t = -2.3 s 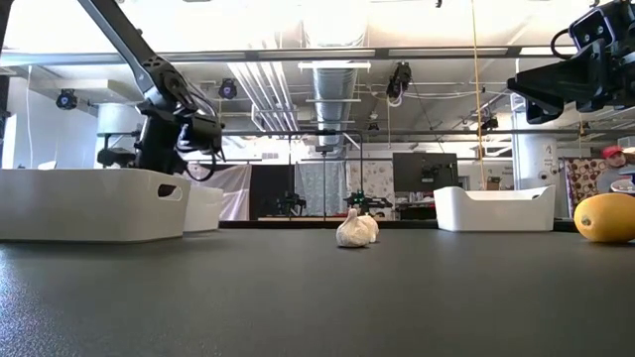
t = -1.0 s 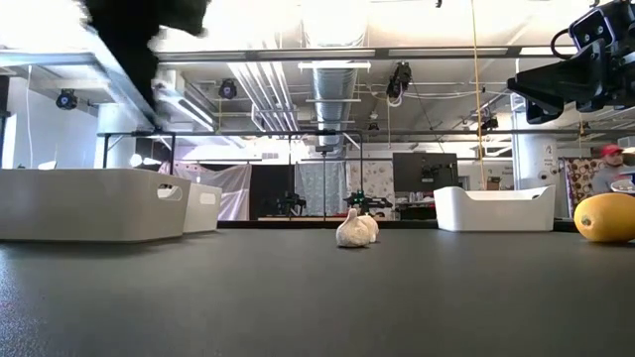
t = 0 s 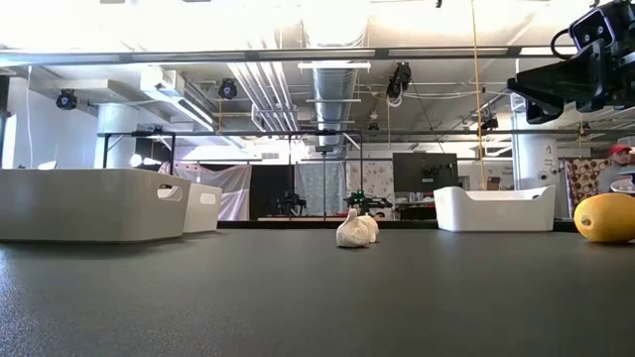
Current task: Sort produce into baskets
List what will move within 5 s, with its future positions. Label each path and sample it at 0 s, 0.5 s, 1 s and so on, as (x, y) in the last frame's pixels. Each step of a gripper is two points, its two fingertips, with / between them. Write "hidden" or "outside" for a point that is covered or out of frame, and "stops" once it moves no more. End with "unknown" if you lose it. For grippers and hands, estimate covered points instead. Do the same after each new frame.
left gripper: outside outside (131, 119)/(140, 106) (137, 173)/(151, 169) (148, 182)/(166, 184) (163, 163)/(185, 166) (222, 123)/(241, 121) (347, 53)/(352, 36) (366, 132)/(370, 120) (335, 211)/(338, 205) (392, 200)/(396, 194)
right gripper: (507, 85)/(509, 79) (507, 85)/(509, 79) (507, 85)/(509, 79) (507, 85)/(509, 79) (507, 85)/(509, 79) (507, 85)/(509, 79) (507, 85)/(509, 79) (507, 85)/(509, 79) (524, 76)/(527, 68) (568, 55)/(575, 42) (495, 31)/(504, 30)

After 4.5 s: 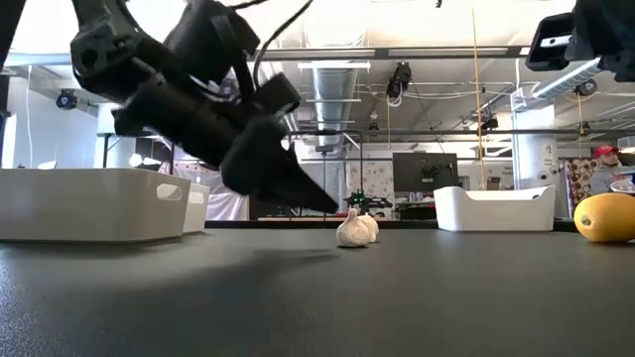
white garlic bulb with stem: (352, 231) hidden hidden hidden (407, 226) (419, 183) (439, 146) (474, 190) hidden hidden hidden
yellow mango: (608, 217) (608, 217) (608, 217) (608, 217) (608, 217) (608, 217) (606, 217) (594, 217) stops
left gripper: (335, 211)/(338, 205) (392, 200)/(396, 194) (427, 190)/(432, 183) (376, 182)/(380, 176) (324, 174)/(327, 168) (308, 165)/(311, 160) (301, 155)/(303, 151) (283, 161)/(286, 155) (267, 184)/(270, 177) (273, 190)/(276, 183) (294, 189)/(297, 181)
right gripper: (568, 55)/(575, 42) (495, 31)/(504, 30) (434, 30)/(443, 37) (424, 122)/(427, 123) (414, 215)/(411, 210) (422, 190)/(423, 184) (440, 152)/(448, 146) (465, 191)/(481, 191) (433, 170)/(451, 174) (391, 155)/(406, 156) (369, 208)/(382, 203)

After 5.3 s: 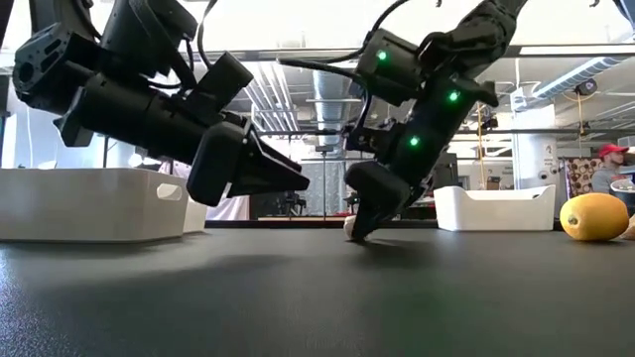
small garlic bulb: (356, 228) (368, 228) (443, 143) (484, 181) hidden hidden hidden hidden hidden hidden hidden
yellow mango: (594, 217) (594, 217) (594, 217) (594, 217) (594, 217) (594, 217) (594, 217) (581, 217) (576, 217) (577, 217) (565, 217)
left gripper: (307, 188)/(310, 180) (299, 196)/(302, 188) (297, 195)/(300, 187) (296, 196)/(299, 188) (294, 198)/(296, 190) (298, 191)/(300, 183) (304, 185)/(307, 177) (302, 190)/(305, 182) stops
right gripper: (355, 240)/(367, 232) (358, 240)/(376, 235) (438, 151)/(447, 146) (474, 177)/(490, 173) (468, 162)/(491, 159) (584, 159)/(598, 150) (621, 187)/(630, 179) (625, 209)/(633, 199) (619, 219)/(630, 209) (595, 218)/(611, 209) (579, 223)/(599, 214)

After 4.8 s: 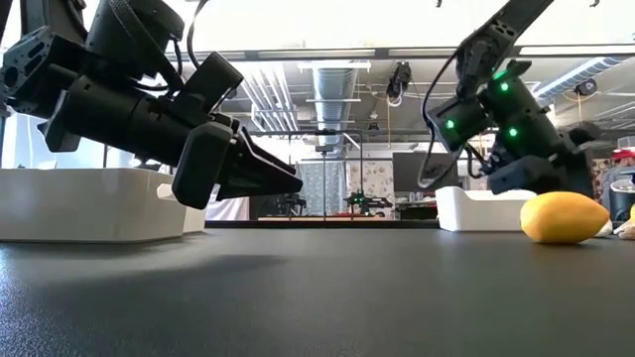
yellow mango: (565, 217) (565, 217) (565, 217) (565, 217) (565, 217) (565, 217) (565, 217) (565, 217) (565, 217) (565, 217) (549, 217)
off-white garlic bulb: (601, 225) (601, 225) (601, 225) (493, 176) hidden hidden hidden hidden hidden hidden hidden
left gripper: (300, 191)/(303, 182) (300, 191)/(303, 182) (300, 191)/(303, 182) (300, 191)/(303, 182) (298, 192)/(301, 183) (296, 193)/(299, 182) (293, 190)/(295, 179) (296, 185)/(299, 175) (306, 171)/(309, 161) (311, 165)/(314, 155) (308, 174)/(311, 165)
right gripper: (575, 218)/(593, 210) (585, 230)/(606, 220) (591, 231)/(605, 223) (483, 178)/(497, 173) (476, 190)/(491, 185) (468, 199)/(484, 196) (435, 145)/(457, 142) (437, 127)/(454, 127) (599, 165)/(604, 153) (633, 187)/(633, 176) (633, 217)/(633, 206)

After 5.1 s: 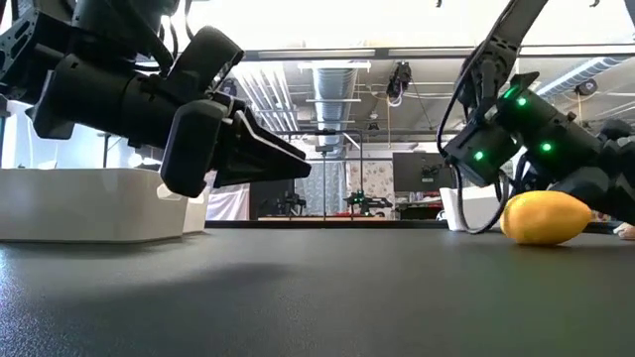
yellow mango: (546, 217) (559, 217) stops
beige ginger root: (629, 230) (627, 230) (627, 230) (592, 221) (534, 206) (476, 191) hidden hidden hidden hidden hidden
white basket with raised ends: (502, 204) (502, 204) (502, 204) (502, 204) (502, 204) (502, 204) (495, 206) (487, 208) stops
left gripper: (308, 177)/(310, 168) (307, 179)/(309, 170) (306, 181)/(309, 171) (304, 184)/(307, 174) (303, 188)/(305, 178) (301, 191)/(304, 181) (299, 193)/(302, 183) (298, 196)/(301, 185) (299, 192)/(302, 181) (315, 148)/(318, 138) (334, 111)/(337, 100)
right gripper: (633, 224)/(633, 212) (631, 231)/(633, 222) (627, 232)/(633, 224) (588, 224)/(599, 216) (526, 210)/(542, 202) (463, 195)/(484, 187) (452, 186)/(473, 179) (441, 176)/(462, 171) (470, 136)/(490, 141) outside outside

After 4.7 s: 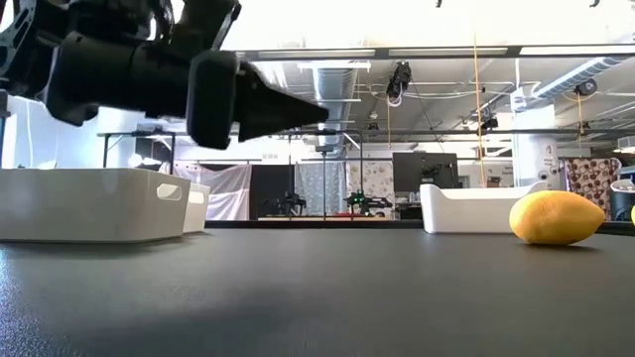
left gripper: (325, 121)/(328, 111) (340, 104)/(342, 92) (336, 114)/(338, 102) (334, 117)/(336, 105) (334, 118)/(336, 106) (332, 124)/(334, 111) (325, 136)/(329, 124) (353, 165)/(350, 148) (381, 195)/(371, 173) (391, 208)/(378, 185) (390, 210)/(377, 187)
right gripper: outside outside outside outside outside (427, 147)/(455, 125) (467, 198)/(495, 181) outside outside outside outside

